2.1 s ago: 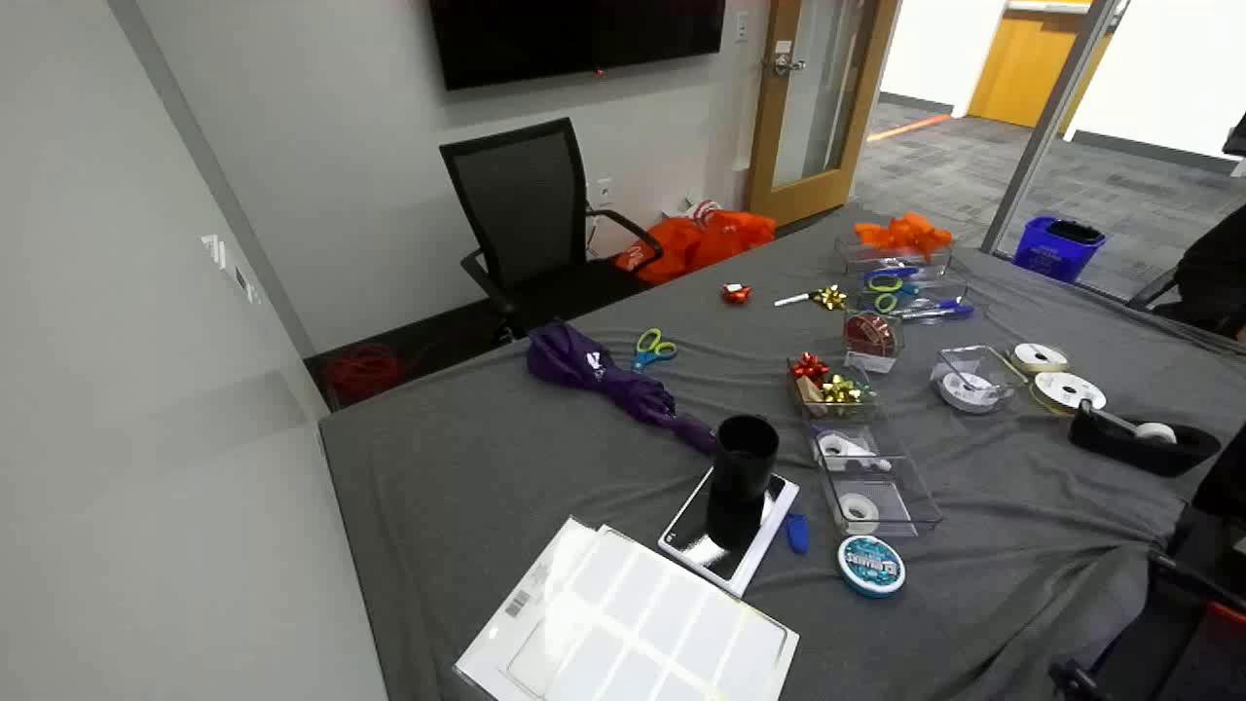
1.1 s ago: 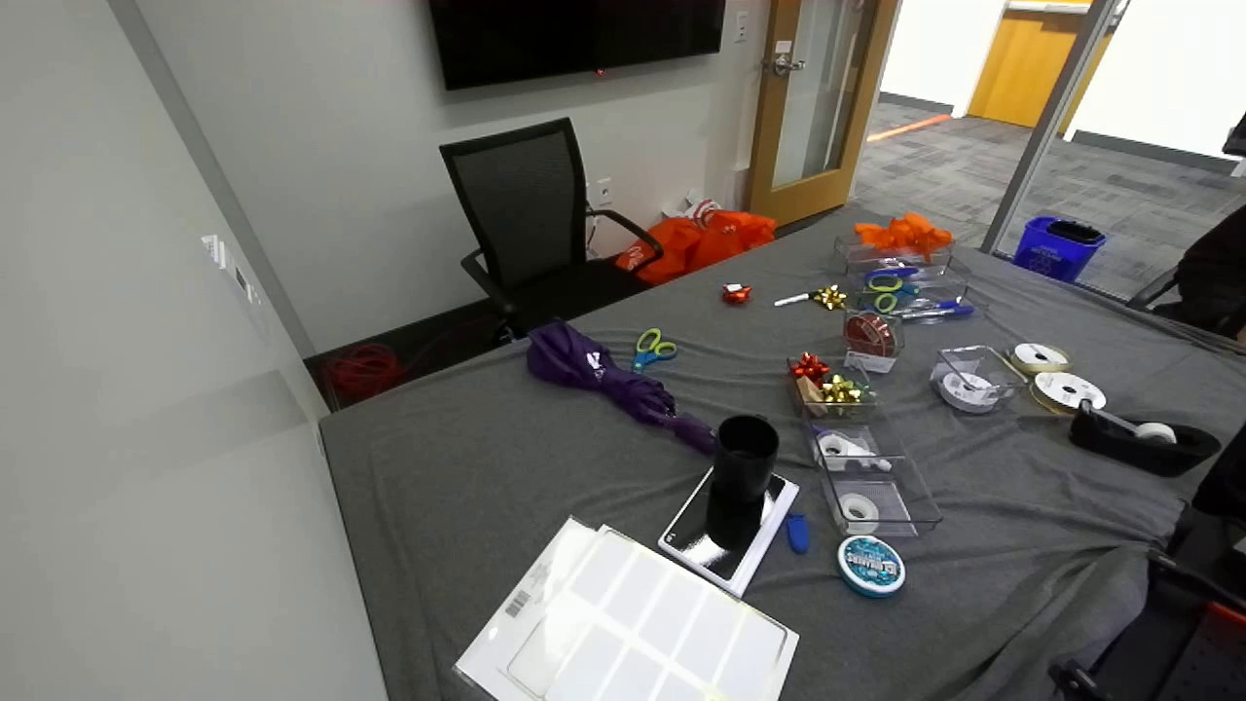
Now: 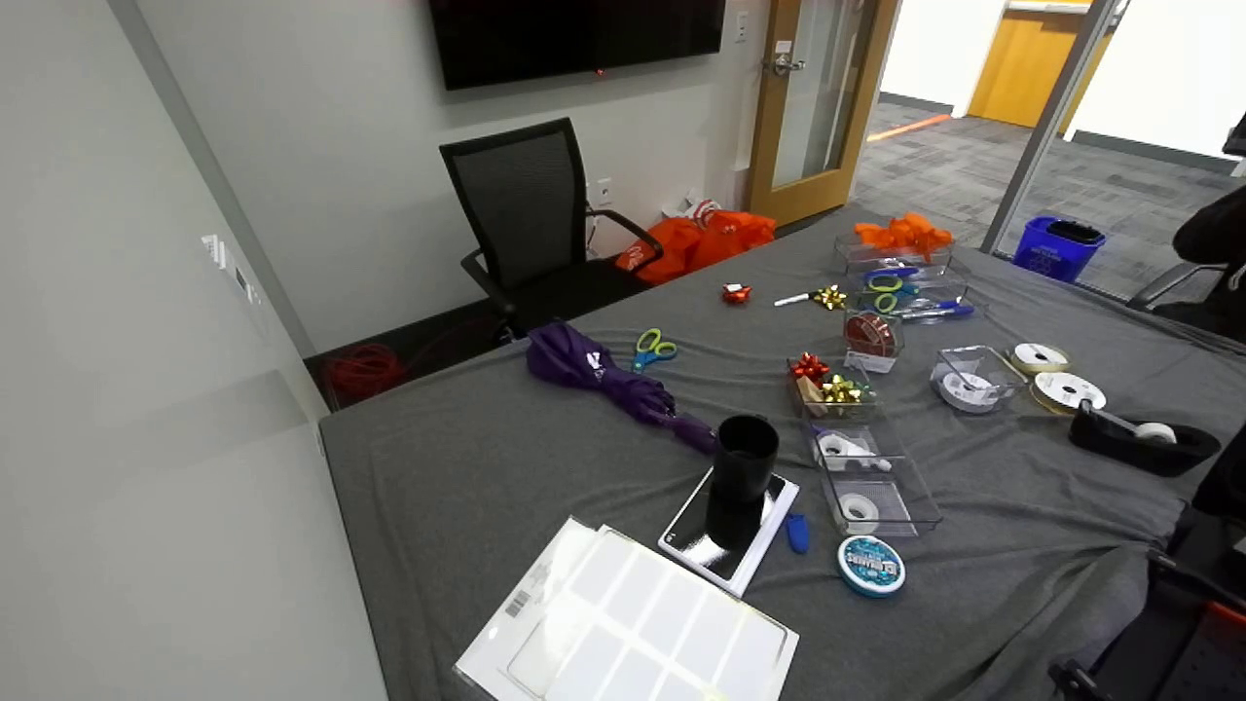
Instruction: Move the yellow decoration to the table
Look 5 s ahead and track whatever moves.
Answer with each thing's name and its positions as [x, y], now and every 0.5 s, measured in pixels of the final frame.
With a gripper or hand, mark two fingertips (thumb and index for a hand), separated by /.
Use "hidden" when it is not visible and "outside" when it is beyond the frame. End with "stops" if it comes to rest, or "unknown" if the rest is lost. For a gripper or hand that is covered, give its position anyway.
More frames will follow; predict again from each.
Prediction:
human hand: outside outside [1231, 229]/[1212, 245] [1229, 257]/[1210, 270] [1235, 244]/[1219, 258] [1236, 238]/[1221, 252] [1215, 261]/[1196, 275] [1200, 254]/[1179, 268] [1187, 226]/[1167, 241] [1188, 233]/[1170, 247] [1199, 241]/[1169, 259]
gripper: [1243, 148]/[1239, 151] [1232, 153]/[1227, 153] [1128, 182]/[1111, 180] [1041, 230]/[1015, 236] [1032, 238]/[1005, 244] [971, 280]/[941, 291] [889, 319]/[860, 330] [866, 329]/[835, 338] [866, 336]/[834, 345] [871, 343]/[839, 355] [868, 369]/[841, 380]

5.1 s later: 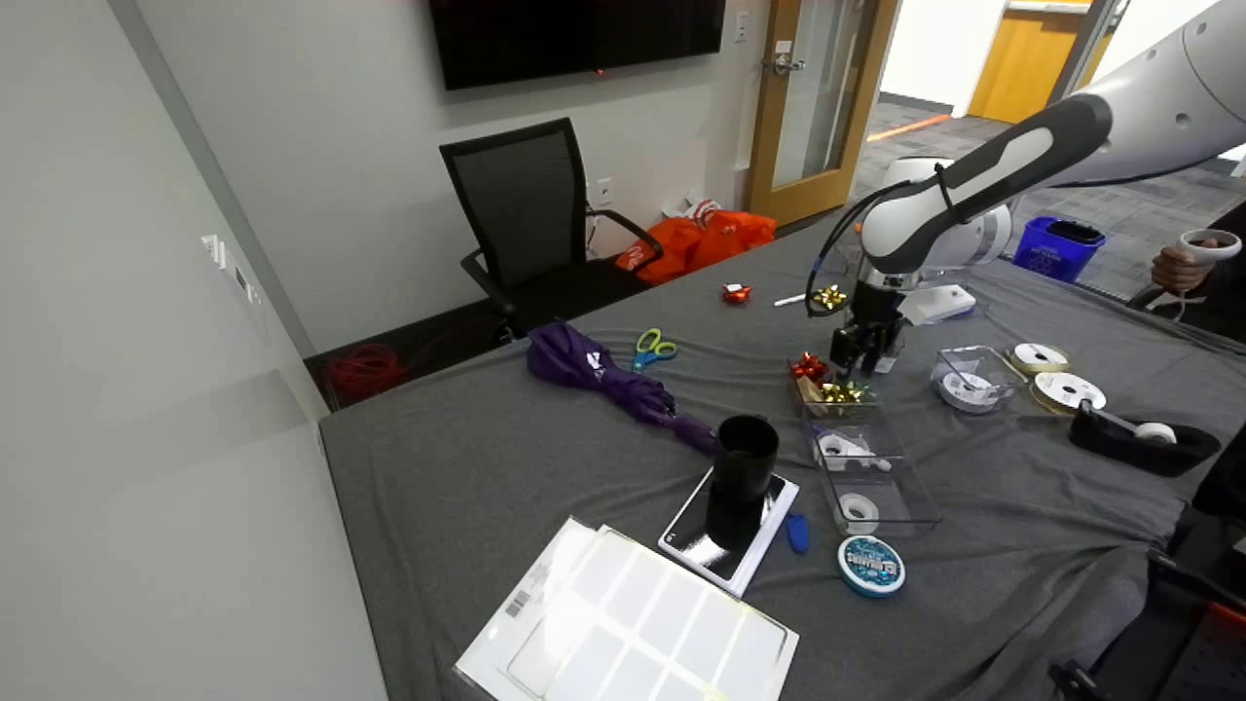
gold gift bow: [841, 393] [841, 393] [841, 392] [845, 380] [856, 346] [873, 301] [884, 273] [873, 252] [851, 223] [840, 256] [828, 264]
human hand: [1203, 241]/[1168, 261] [1203, 249]/[1166, 268] [1210, 227]/[1182, 244] [1216, 201]/[1193, 217] [1220, 171]/[1192, 190] [1222, 154]/[1193, 171] [1229, 173]/[1209, 189] [1221, 212]/[1199, 229] [1188, 249]/[1157, 268] [1193, 292]/[1162, 306] outside
gripper: [865, 375]/[842, 384] [860, 377]/[838, 386] [852, 386]/[842, 390] [846, 377]/[845, 377] [861, 344]/[860, 344] [882, 286]/[882, 286] [897, 259]/[897, 259] [883, 248]/[883, 248] [866, 215]/[866, 214] [851, 255]/[850, 255] [846, 270]/[843, 269]

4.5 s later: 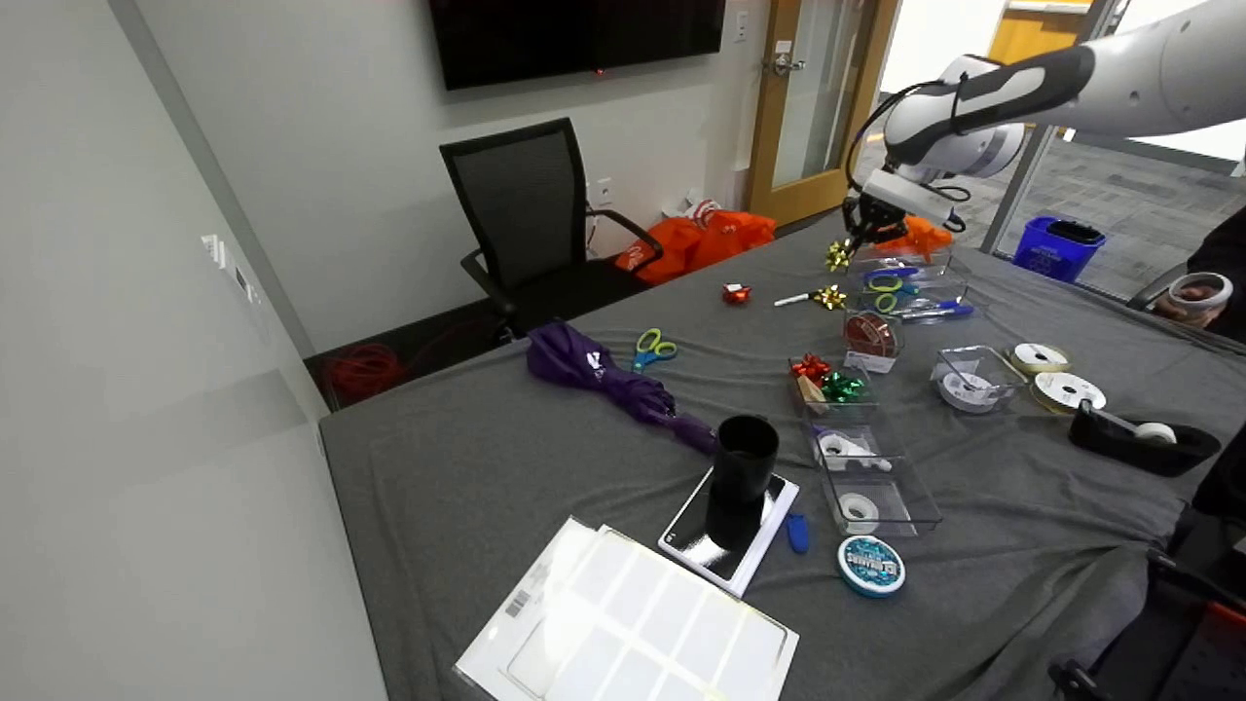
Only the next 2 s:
gold gift bow: [841, 255] [829, 264] [816, 273] [808, 278] [808, 278]
gripper: [852, 252]/[851, 252] [845, 270]/[843, 269] [858, 269]/[834, 258] [872, 258]/[831, 245] [886, 253]/[845, 245]

